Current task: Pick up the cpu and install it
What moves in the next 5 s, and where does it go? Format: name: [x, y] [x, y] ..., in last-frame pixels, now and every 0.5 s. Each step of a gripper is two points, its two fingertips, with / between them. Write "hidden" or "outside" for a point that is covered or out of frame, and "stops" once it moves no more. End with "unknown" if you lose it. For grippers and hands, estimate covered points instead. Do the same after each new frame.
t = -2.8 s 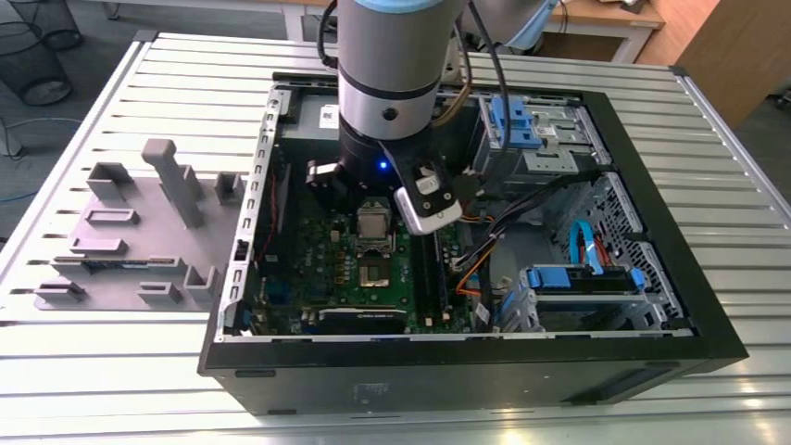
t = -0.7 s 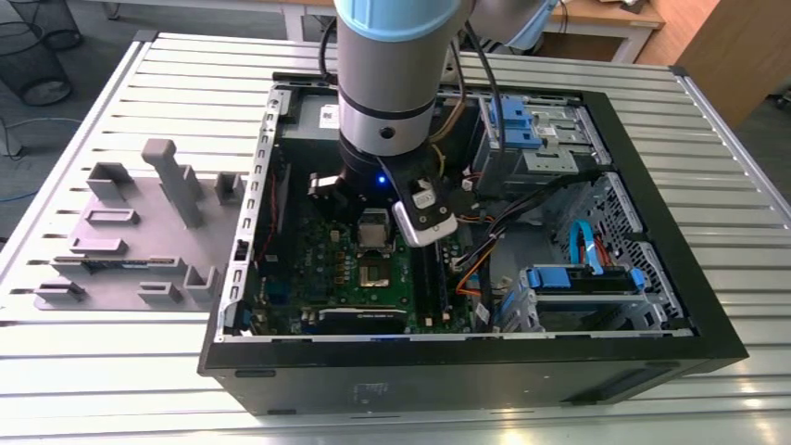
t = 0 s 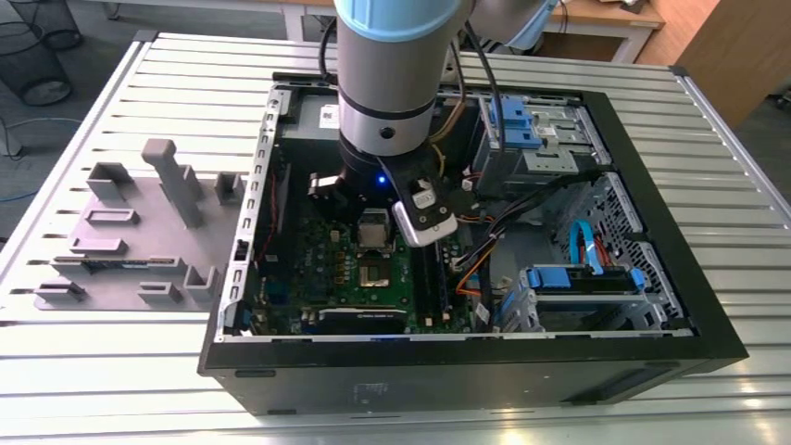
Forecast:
silver square CPU: [372, 235] [372, 237] [372, 241] [372, 246] [372, 251] [373, 258] [375, 261] [375, 264] stops
gripper: [392, 247]/[362, 247] [392, 248]/[362, 248] [393, 253]/[362, 253] [393, 258]/[362, 257] [393, 264]/[362, 263] [394, 270]/[364, 269] [396, 274]/[366, 273] [396, 275]/[366, 274] [396, 278]/[366, 277] stops

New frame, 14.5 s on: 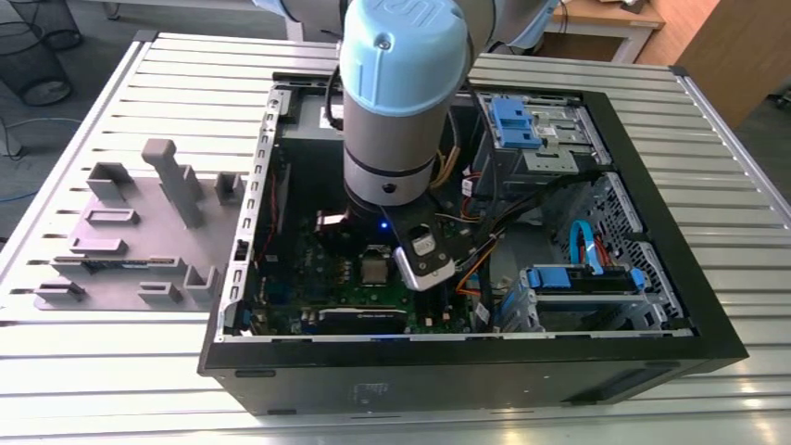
gripper: [398, 277]/[364, 277] [398, 277]/[364, 276] [398, 276]/[364, 276] [389, 277]/[373, 277] [382, 276]/[380, 276] stops

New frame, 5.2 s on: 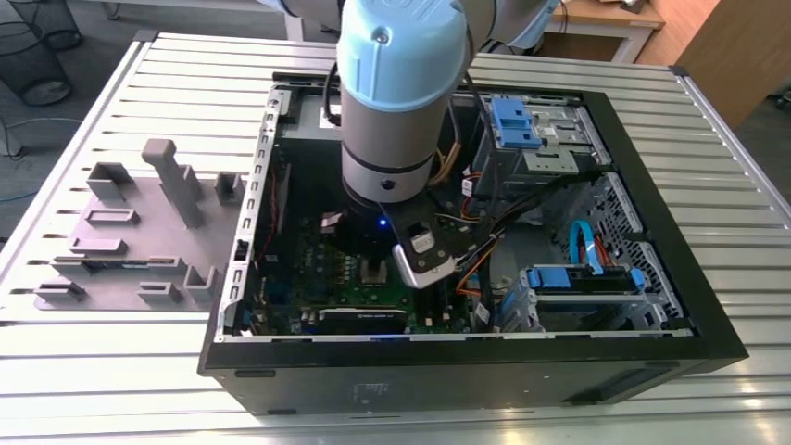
gripper: [380, 275]/[380, 275] [381, 269]/[380, 269] [381, 266]/[381, 266] [381, 264]/[380, 264] [381, 263]/[380, 263] [381, 262]/[381, 262] [381, 262]/[381, 262] [382, 261]/[382, 261] [390, 261]/[389, 261] [399, 261]/[399, 261] [408, 261]/[407, 261]

